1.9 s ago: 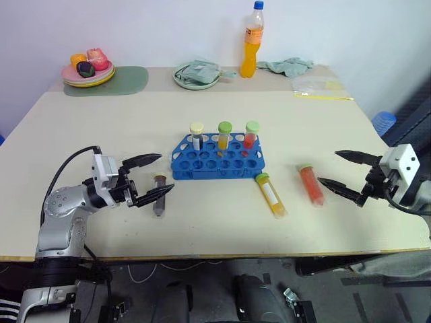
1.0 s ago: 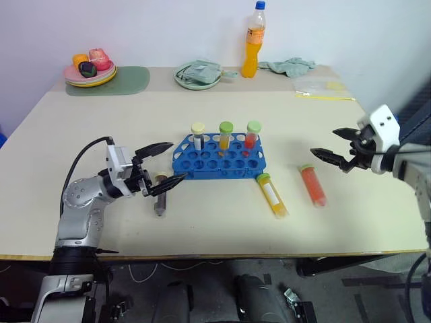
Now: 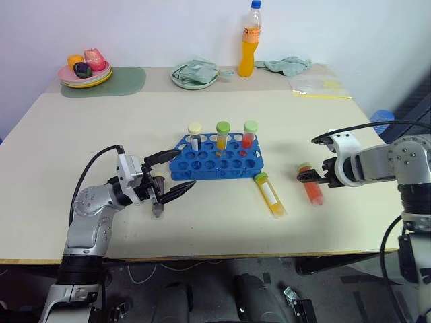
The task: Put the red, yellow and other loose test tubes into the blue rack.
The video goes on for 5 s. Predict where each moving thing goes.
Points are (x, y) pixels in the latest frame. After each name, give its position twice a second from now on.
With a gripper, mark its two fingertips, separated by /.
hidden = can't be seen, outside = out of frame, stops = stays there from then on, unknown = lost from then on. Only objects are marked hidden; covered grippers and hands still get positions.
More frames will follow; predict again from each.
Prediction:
red test tube with light green cap: (311, 185) (309, 184) (307, 183) (278, 131) (257, 126) (250, 143) (249, 144) (246, 144) (249, 145) (249, 148) (250, 156)
left gripper: (182, 151)/(197, 181) (181, 153)/(196, 182) (179, 155)/(195, 184) (173, 152)/(189, 182) (166, 146)/(181, 176) (165, 144)/(179, 176) stops
right gripper: (319, 172)/(297, 178) (312, 173)/(291, 180) (310, 177)/(300, 182) (283, 127)/(269, 134) (265, 124)/(249, 124) (257, 140)/(243, 142) (256, 142)/(241, 143) (253, 141)/(239, 143) (256, 142)/(241, 144) (256, 142)/(241, 146) (273, 139)/(247, 148)

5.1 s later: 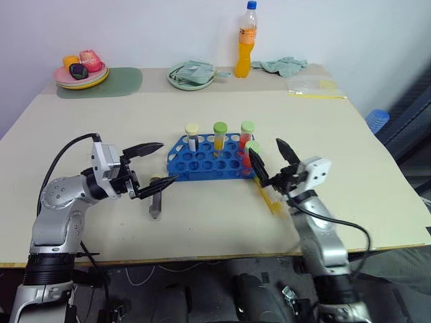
yellow test tube with green cap: (268, 194) (268, 194) (268, 194) (270, 194) (270, 194) (269, 194) (234, 176) (218, 143) (220, 144) stops
left gripper: (164, 145)/(178, 176) (168, 147)/(182, 178) (173, 149)/(189, 179) (173, 148)/(190, 178) (174, 149)/(191, 179) (175, 150)/(191, 180) (169, 147)/(185, 178) (157, 145)/(174, 174) (154, 145)/(170, 174) (157, 139)/(172, 171) (159, 140)/(175, 170)
right gripper: (277, 139)/(249, 148) (297, 153)/(272, 170) (286, 179)/(263, 190) (276, 176)/(254, 186) (275, 180)/(258, 188) (272, 184)/(260, 190) (238, 168)/(226, 176) (225, 137)/(210, 139) (227, 138)/(212, 141) (230, 140)/(216, 143) (227, 142)/(213, 144)

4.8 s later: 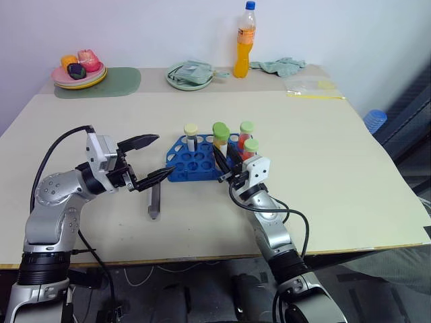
yellow test tube with green cap: (220, 148) (221, 146) (222, 145) (219, 147) (215, 149) (216, 153) (217, 158) (221, 158) (220, 158) (222, 158) (225, 158)
left gripper: (160, 136)/(176, 167) (158, 147)/(172, 176) (154, 152)/(168, 180) (152, 153)/(166, 181) (150, 154)/(164, 182) (152, 153)/(166, 182) (154, 153)/(167, 182) (143, 159)/(163, 180) (141, 177)/(165, 189) (137, 176)/(157, 185) (145, 176)/(161, 185)
right gripper: (227, 143)/(213, 145) (228, 139)/(214, 142) (228, 139)/(213, 142) (225, 141)/(210, 144) (222, 142)/(207, 145) (235, 149)/(217, 161) (251, 157)/(228, 181) (277, 160)/(272, 198) (277, 161)/(277, 202) (267, 163)/(266, 202) (264, 163)/(262, 202)

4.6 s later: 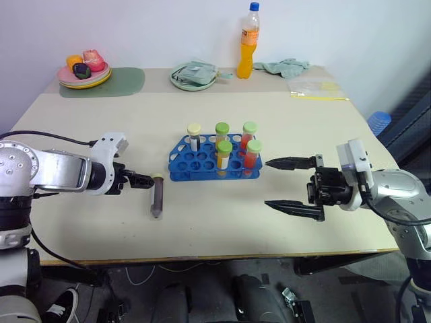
dark test tube with cream cap: (157, 196) (160, 195) (163, 194) (156, 194) (140, 177) (165, 136) (189, 143) (204, 152) (207, 154) (202, 146) (202, 151)
left gripper: (136, 175)/(154, 183) (148, 176)/(163, 186) (160, 178)/(172, 188) (156, 181)/(166, 190) (139, 173)/(151, 179) (163, 130)/(174, 137) (188, 135)/(196, 144) (204, 144)/(211, 154) (208, 145)/(215, 156) (201, 137)/(210, 147) (200, 142)/(209, 151)
right gripper: (265, 163)/(264, 202) (263, 163)/(262, 202) (261, 163)/(259, 202) (260, 164)/(258, 202) (261, 163)/(257, 201) (261, 156)/(253, 192) (266, 157)/(256, 191) (269, 157)/(259, 191) (273, 156)/(263, 191) stops

